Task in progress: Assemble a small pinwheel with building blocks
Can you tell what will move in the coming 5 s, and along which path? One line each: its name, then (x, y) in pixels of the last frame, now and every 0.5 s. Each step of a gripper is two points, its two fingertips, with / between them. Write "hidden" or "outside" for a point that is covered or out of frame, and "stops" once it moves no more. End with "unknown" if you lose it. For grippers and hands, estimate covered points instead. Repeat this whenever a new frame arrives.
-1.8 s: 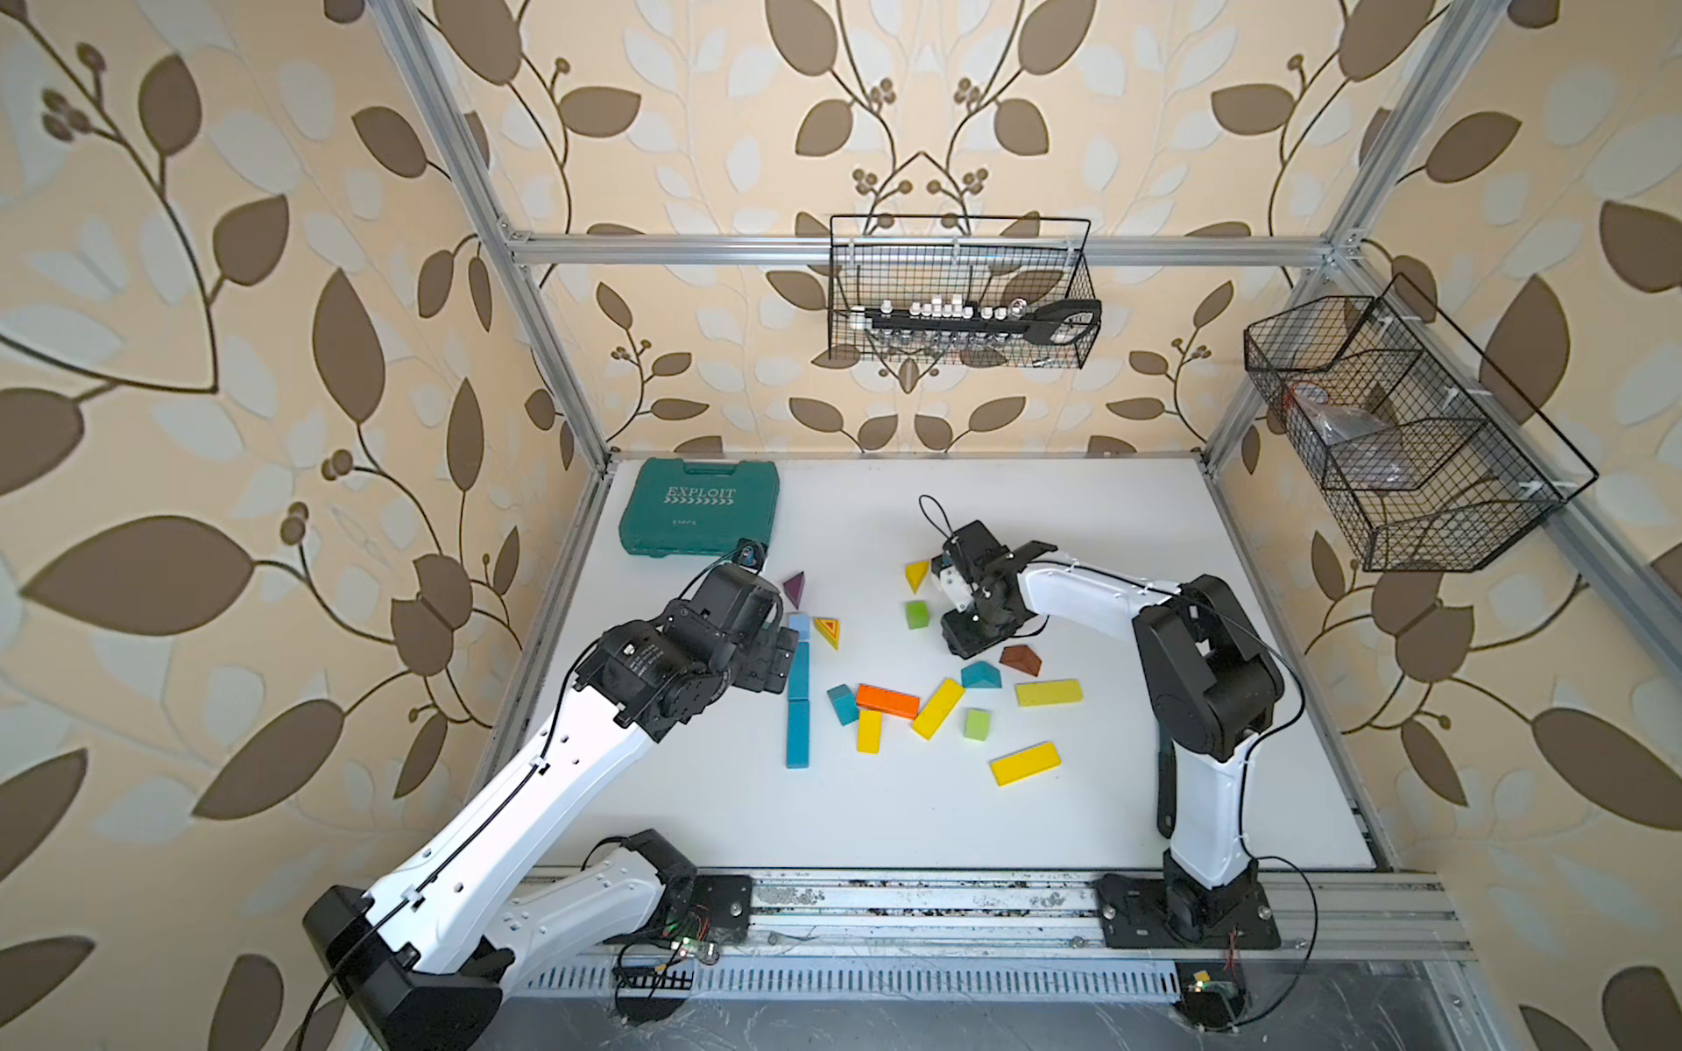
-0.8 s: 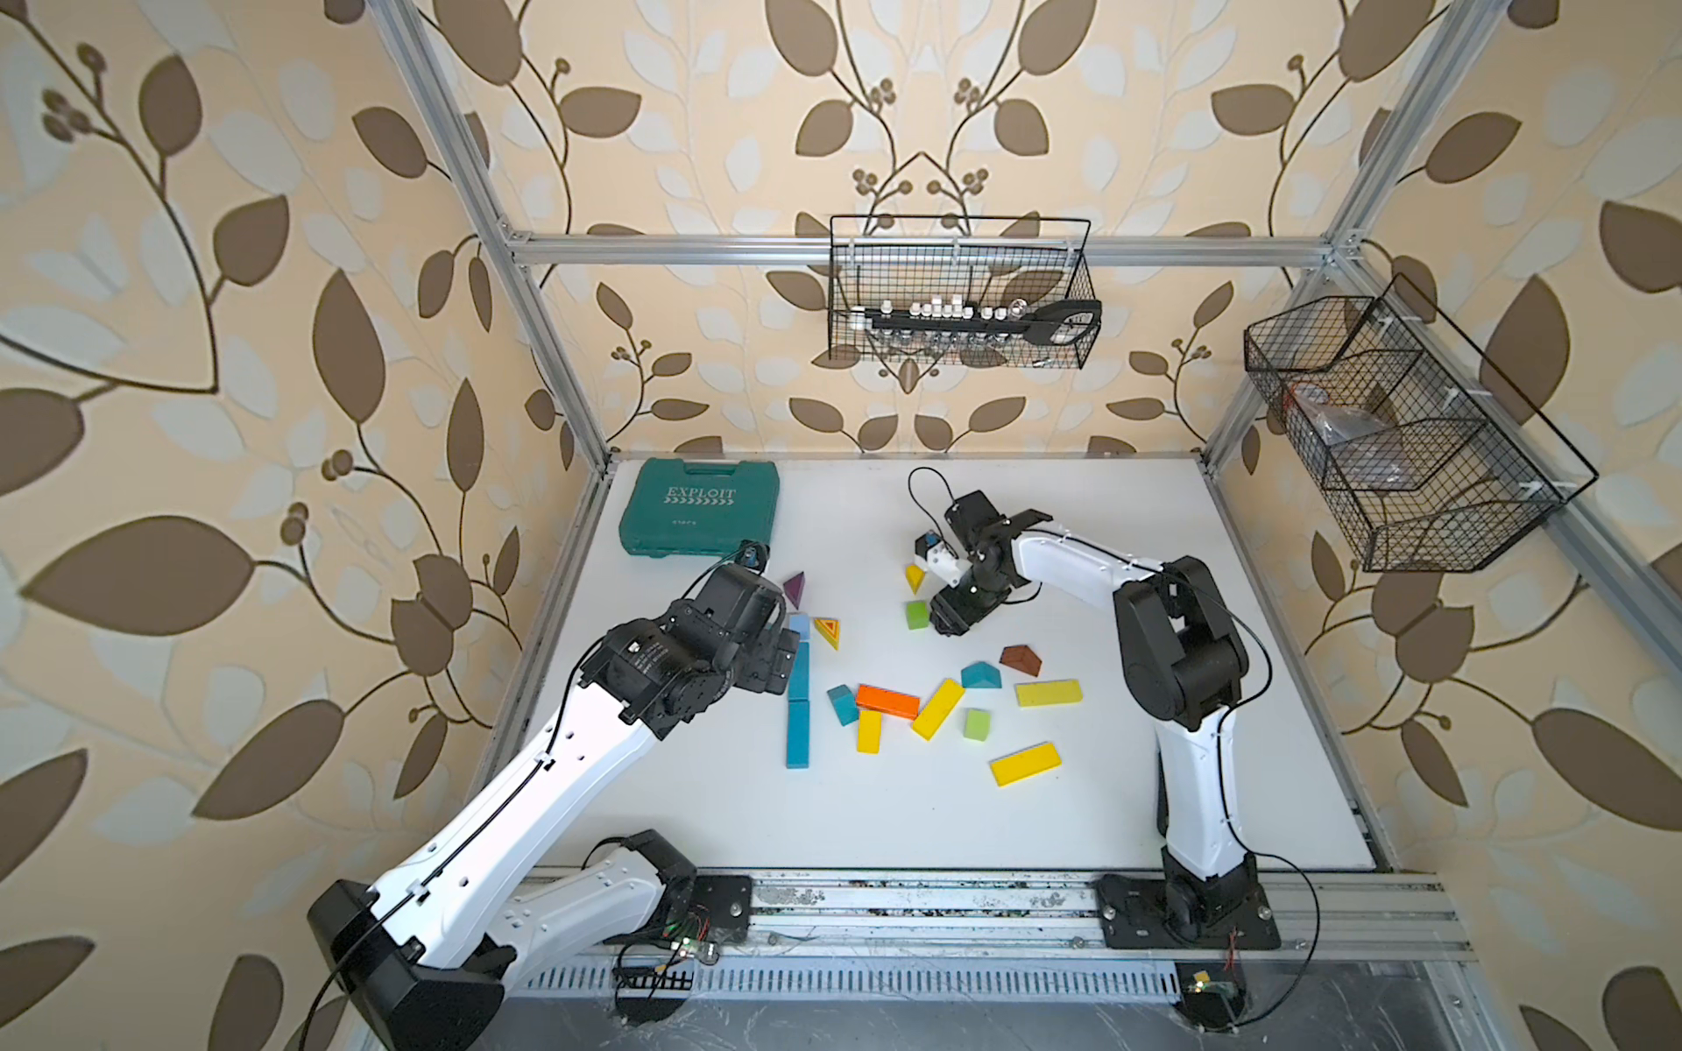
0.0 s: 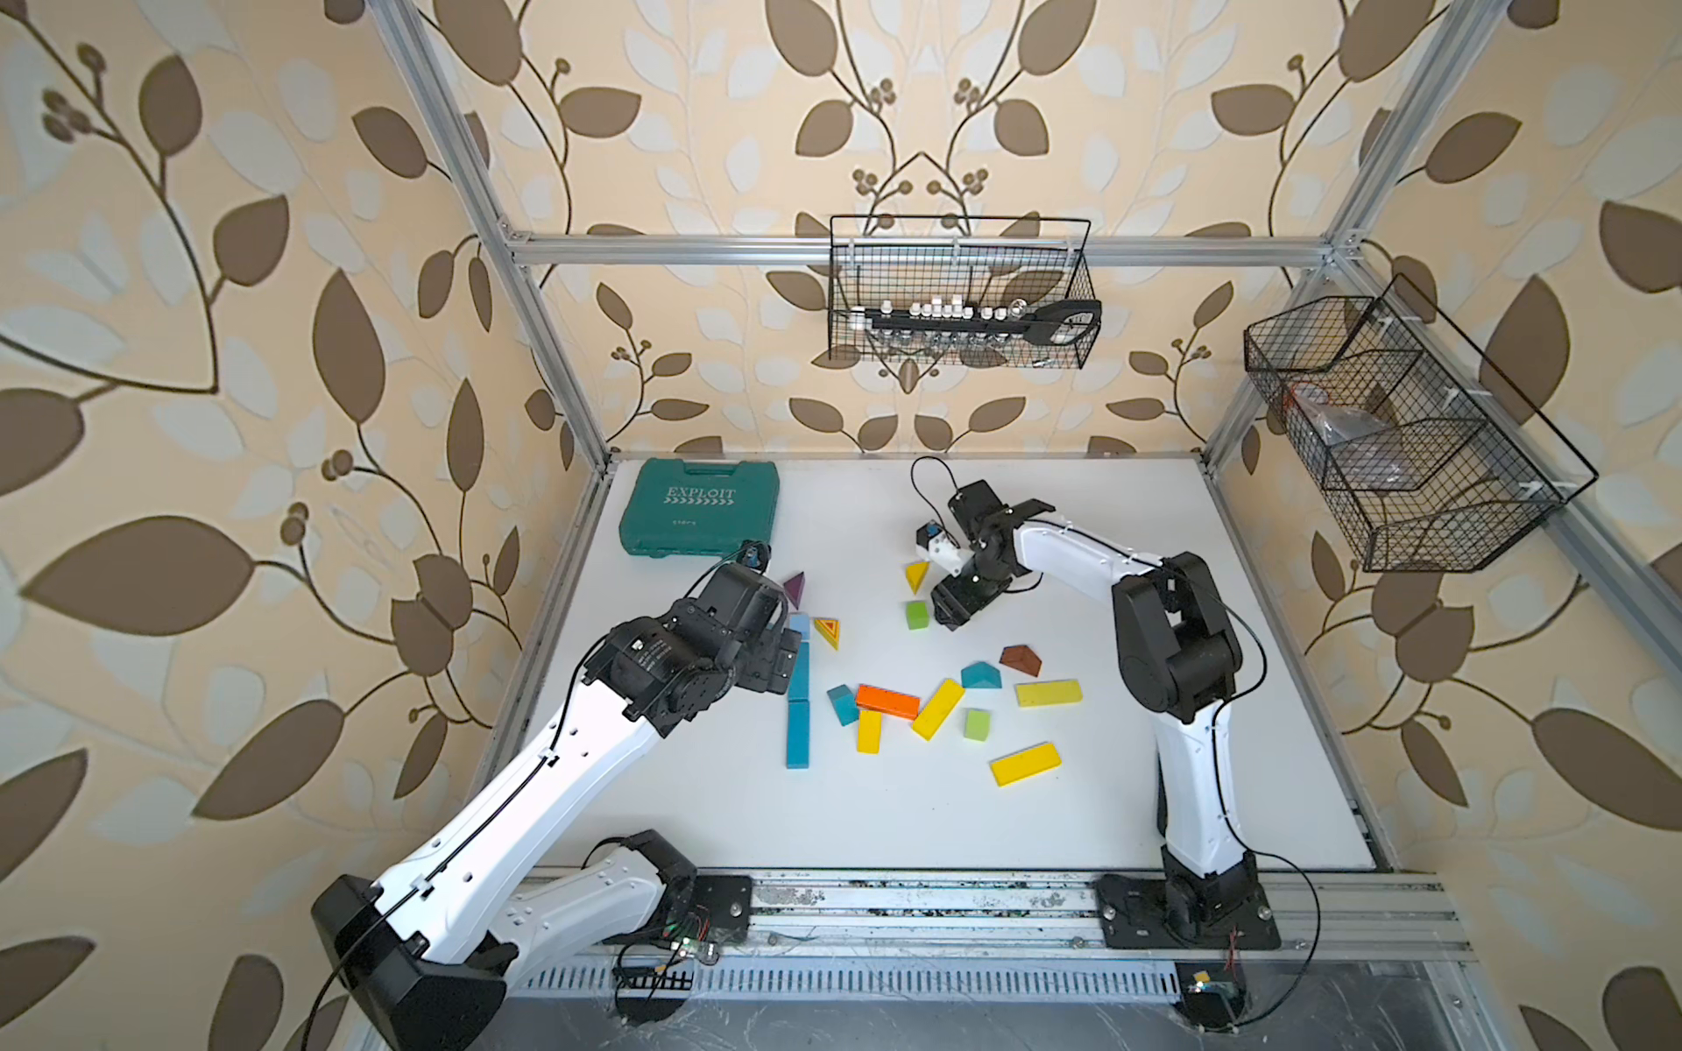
yellow wedge block: (870, 730) (870, 730) (870, 733) (870, 737) (870, 738) (878, 728) (887, 691) (893, 662) (890, 658) (870, 636) (878, 631)
robot's left gripper: (706, 627)/(781, 648) (818, 673)/(881, 685) (865, 703)/(904, 710) (855, 711)/(898, 715) (853, 723)/(883, 721) (864, 710)/(884, 709) (884, 649)/(898, 646) (889, 650)/(902, 647) (878, 654)/(901, 647) (775, 659)/(819, 634) (753, 681)/(804, 655)
robot's right gripper: (939, 619)/(965, 599) (1001, 597)/(1059, 593) (1008, 627)/(1066, 627) (1003, 630)/(1060, 630) (1000, 634)/(1055, 635) (964, 679)/(1007, 665) (900, 703)/(927, 665) (886, 674)/(900, 653) (886, 675)/(895, 661) (865, 646)/(872, 632) (881, 624)/(884, 610)

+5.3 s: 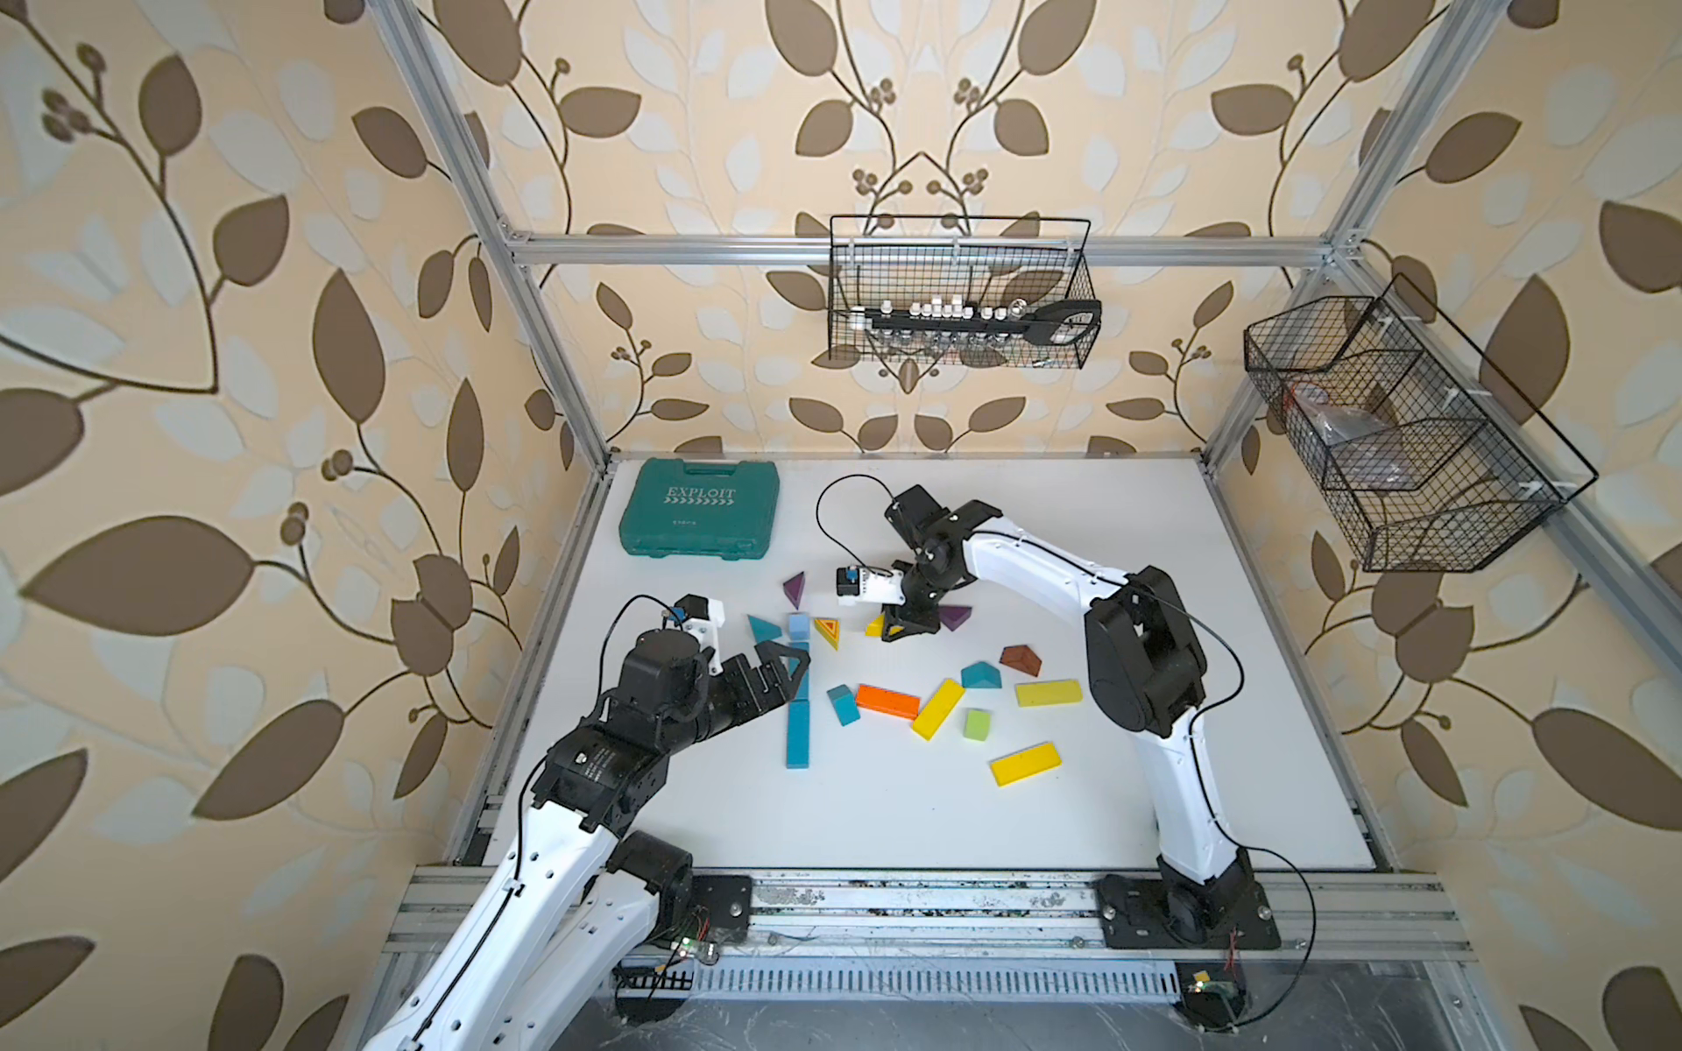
robot's left gripper: (754, 683)/(805, 657) (756, 688)/(807, 661) (758, 686)/(809, 658) (756, 684)/(807, 656) (754, 684)/(805, 656) (735, 700)/(791, 671) (722, 710)/(783, 680) (713, 685)/(780, 662) stops
robot's right gripper: (885, 637)/(884, 621) (879, 634)/(876, 618) (882, 637)/(879, 622) (882, 634)/(878, 619) (885, 635)/(878, 610) (875, 582)/(891, 511) (924, 702)/(980, 680) (916, 728)/(965, 725) (918, 707)/(962, 710) (922, 693)/(947, 693) (928, 712)/(950, 706)

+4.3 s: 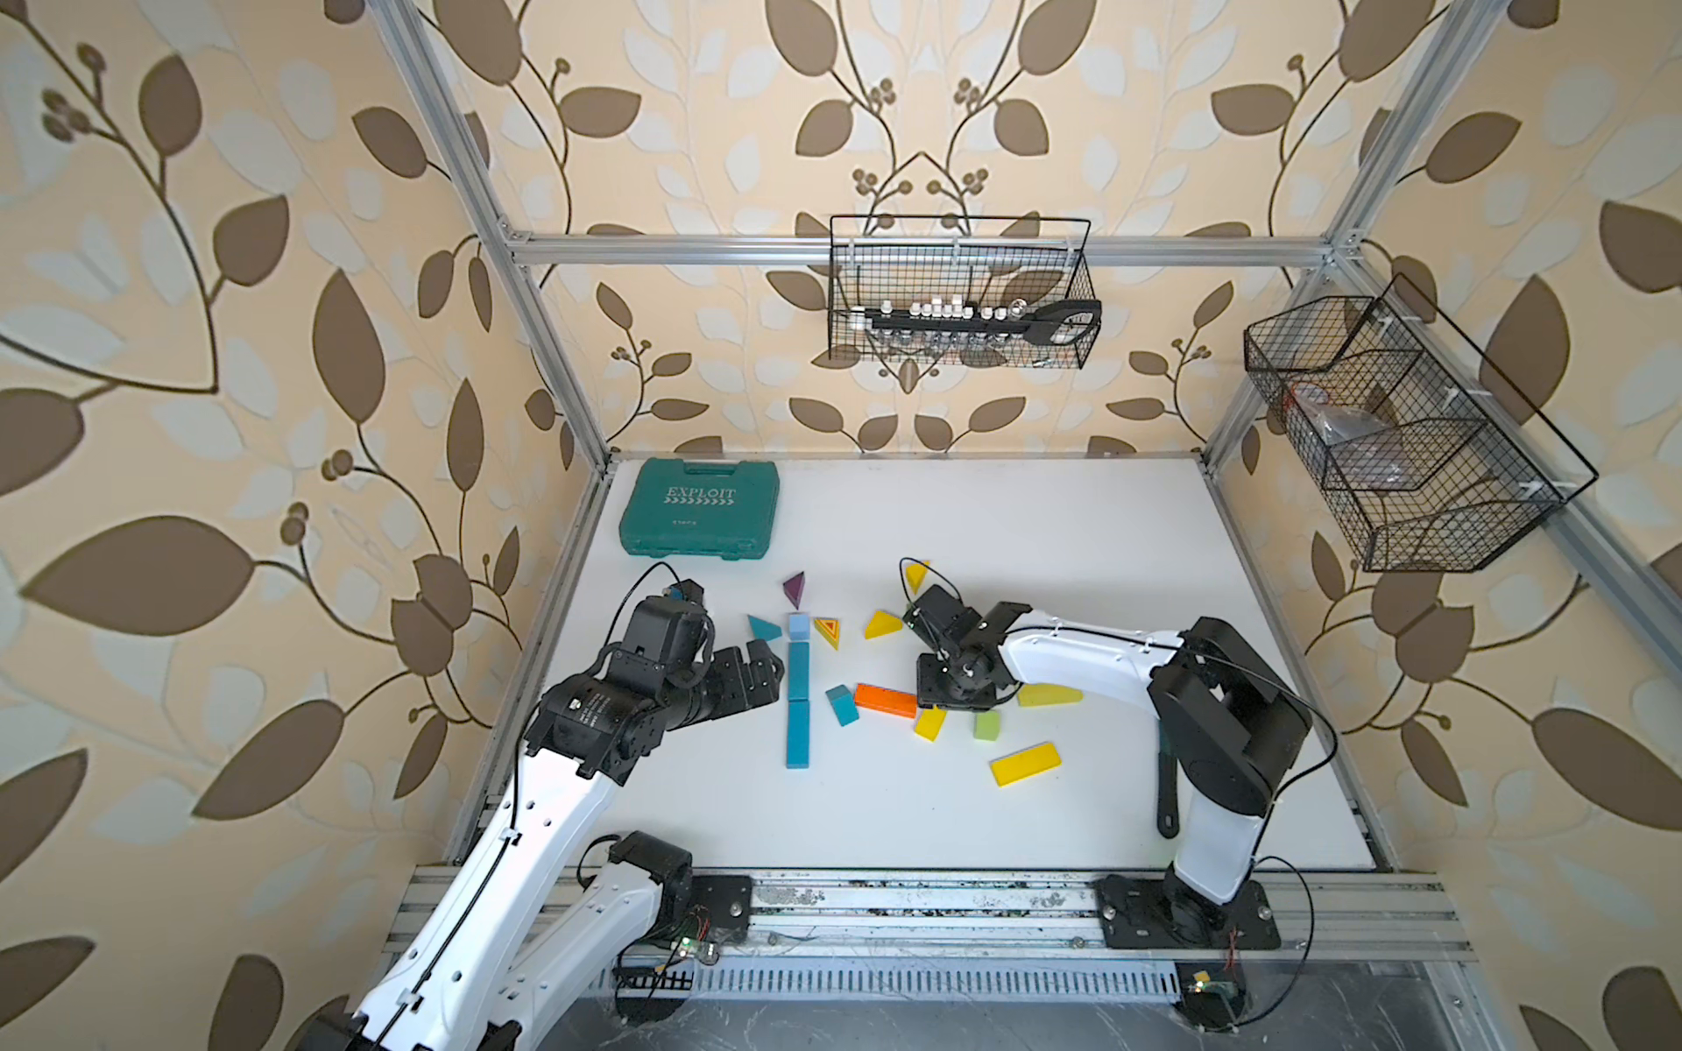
long yellow block: (936, 709) (938, 697) (941, 685) (940, 673) (929, 666) stops
robot's right gripper: (922, 698)/(955, 701) (929, 695)/(956, 692) (934, 703)/(951, 700) (928, 671)/(945, 669) (919, 663)/(935, 662) (920, 664)/(936, 664) (912, 660)/(938, 660) stops

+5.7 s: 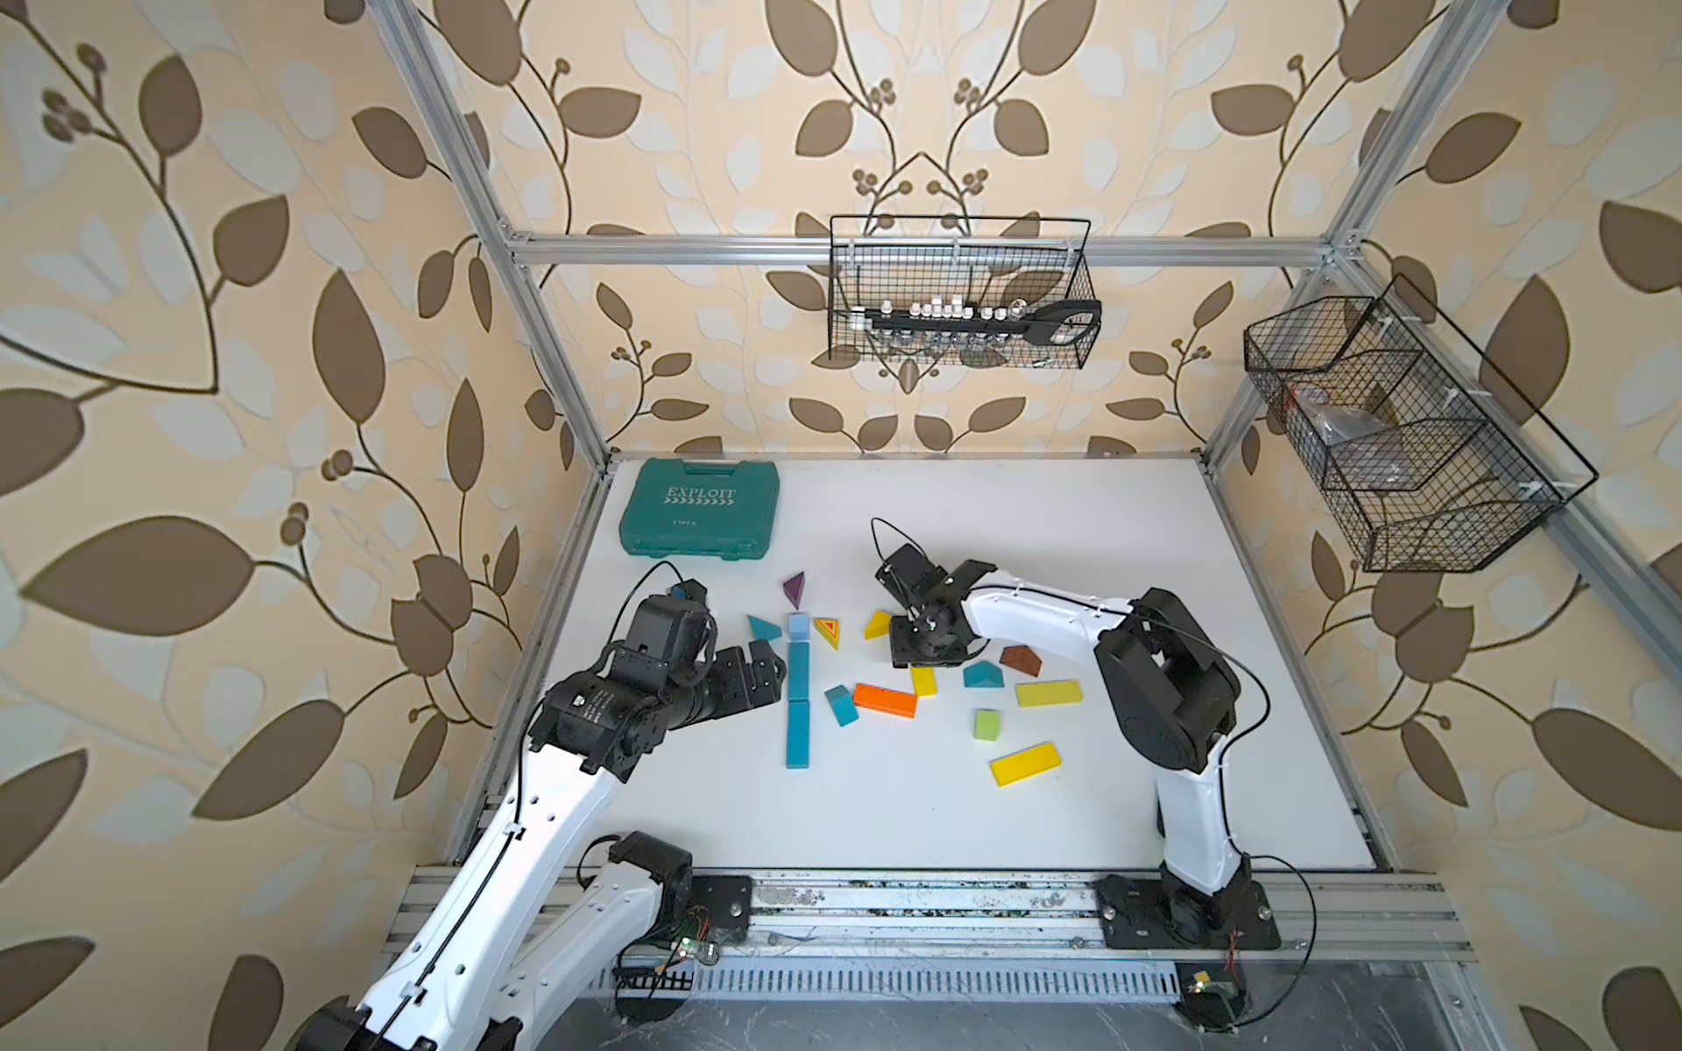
long orange block: (886, 702) (886, 702) (886, 702) (886, 702) (886, 702) (887, 704) (906, 724) (939, 756) (936, 740) (938, 730) (935, 723)
robot's right gripper: (898, 658)/(931, 657) (910, 657)/(943, 653) (913, 663)/(959, 648) (876, 741)/(905, 710) (855, 719)/(878, 693) (862, 713)/(884, 688) (881, 719)/(893, 707) (936, 760)/(953, 753) (929, 728)/(946, 725) (929, 722)/(946, 720) (923, 716)/(939, 714)

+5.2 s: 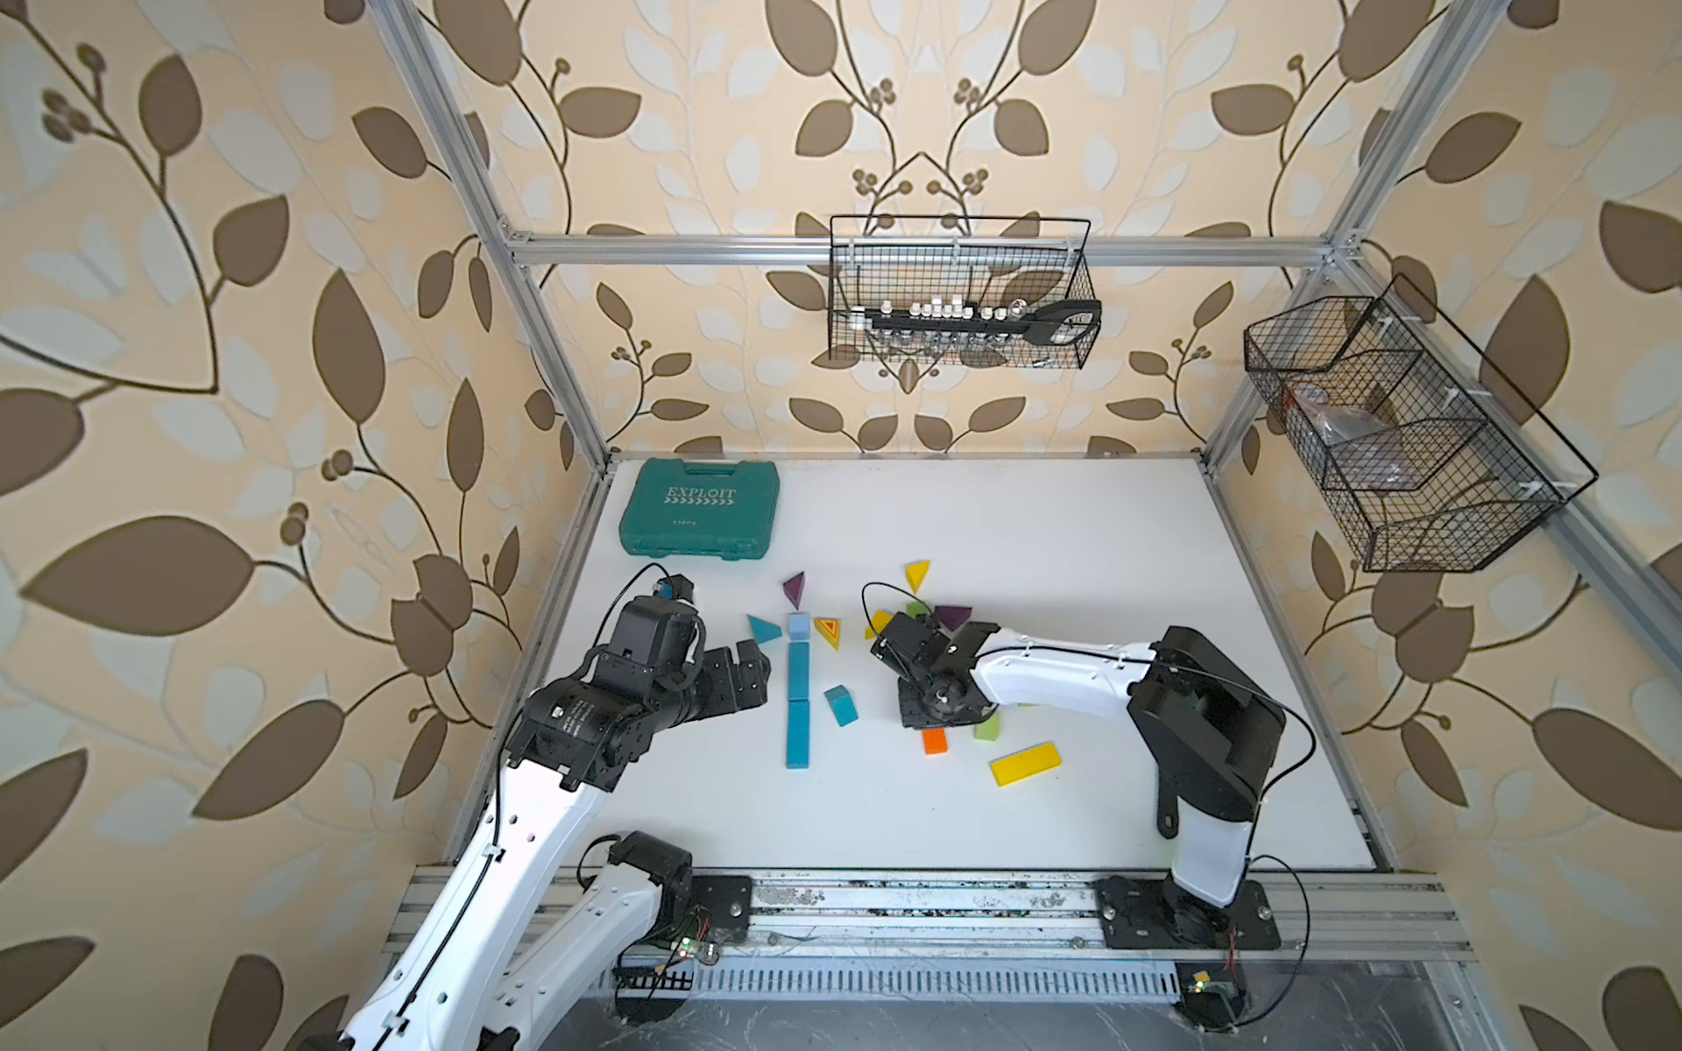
light green cube: (985, 725) (985, 725) (985, 725) (985, 725) (985, 725) (985, 725) (985, 725) (985, 725) hidden hidden (1043, 594)
robot's right gripper: (921, 713)/(938, 712) (920, 707)/(957, 704) (907, 670)/(946, 664) (915, 669)/(935, 666) (916, 668)/(934, 666) (915, 667)/(935, 667) (912, 648)/(946, 647) (980, 725)/(1022, 726) (969, 725)/(1000, 725) (990, 704)/(1009, 705) (1031, 592)/(1048, 592)

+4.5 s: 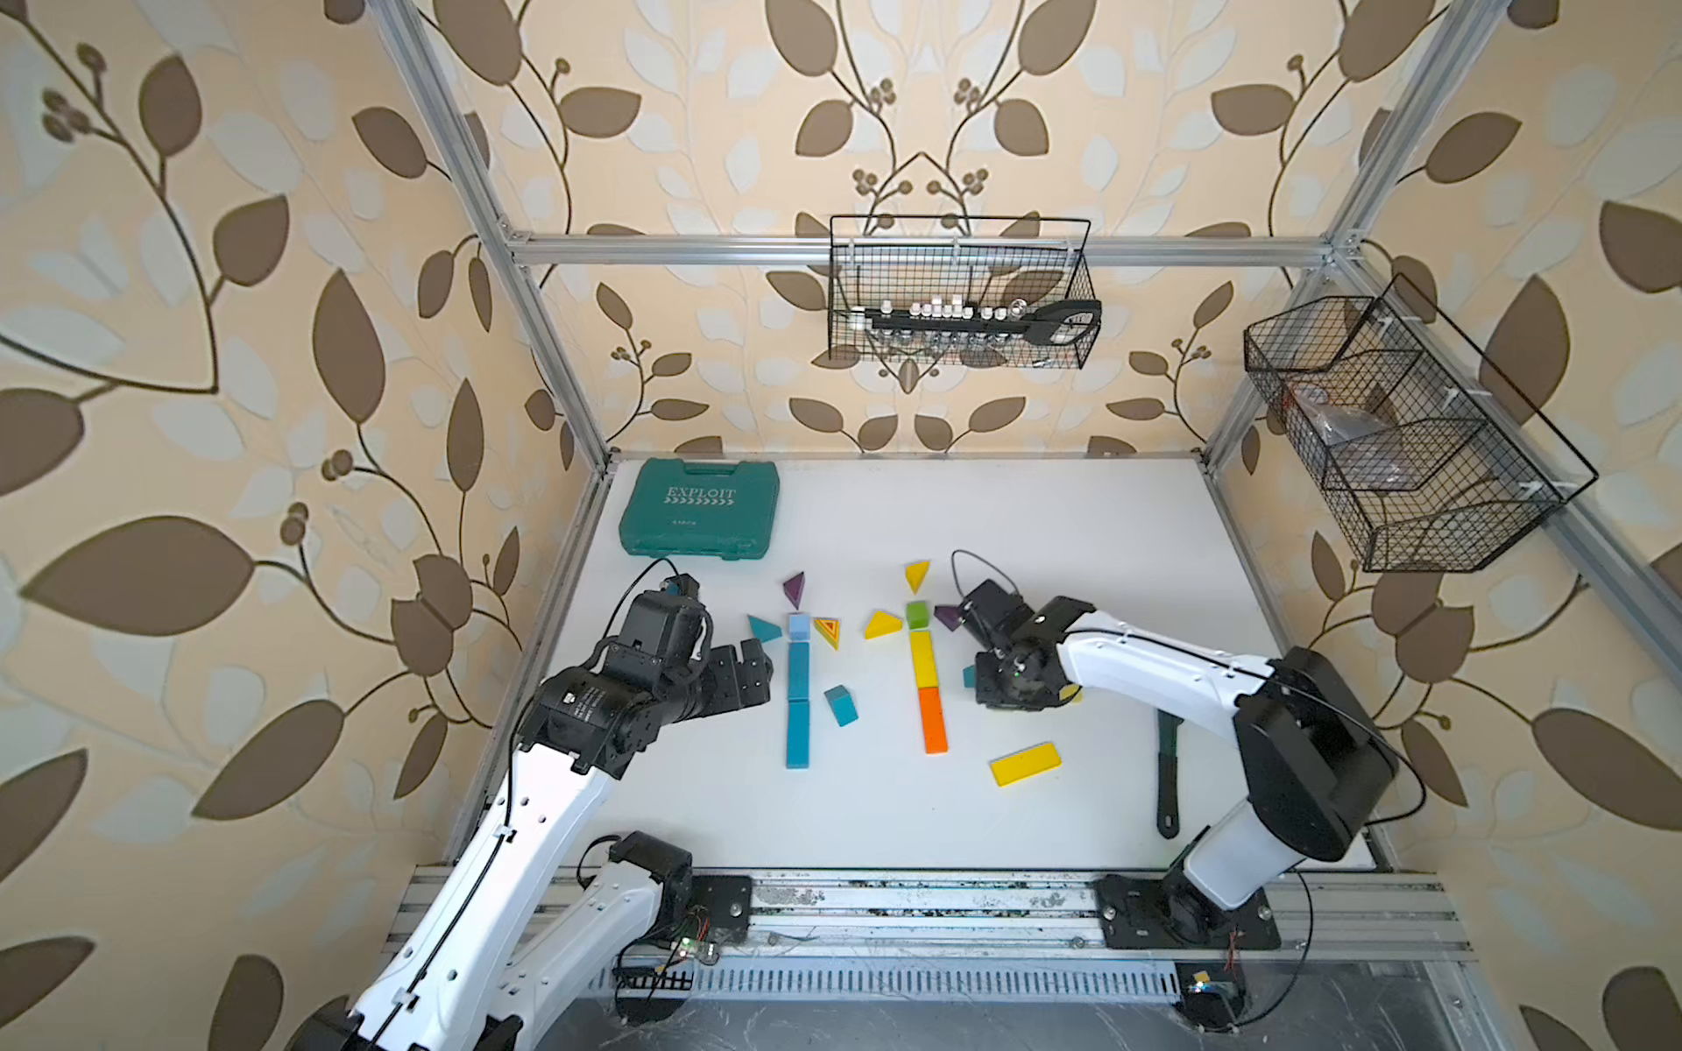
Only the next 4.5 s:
teal wedge block: (844, 704) (844, 704) (844, 704) (844, 704) (844, 704) (846, 703) (863, 692) (880, 667) stops
robot's left gripper: (697, 682)/(768, 667) (698, 684)/(770, 668) (725, 701)/(794, 680) (783, 711)/(843, 696) (821, 716)/(860, 705) (834, 708)/(864, 699) (858, 692)/(876, 689) (870, 651)/(884, 645) (881, 659)/(892, 653) (879, 664)/(891, 658)
robot's right gripper: (995, 696)/(1014, 697) (1032, 591)/(1049, 592) (1037, 602)/(1055, 601) (1023, 594)/(1071, 593) (1030, 593)/(1091, 595) (1030, 587)/(1090, 590) (1021, 608)/(1076, 616) (933, 694)/(957, 639) (884, 705)/(892, 629) (880, 693)/(887, 632)

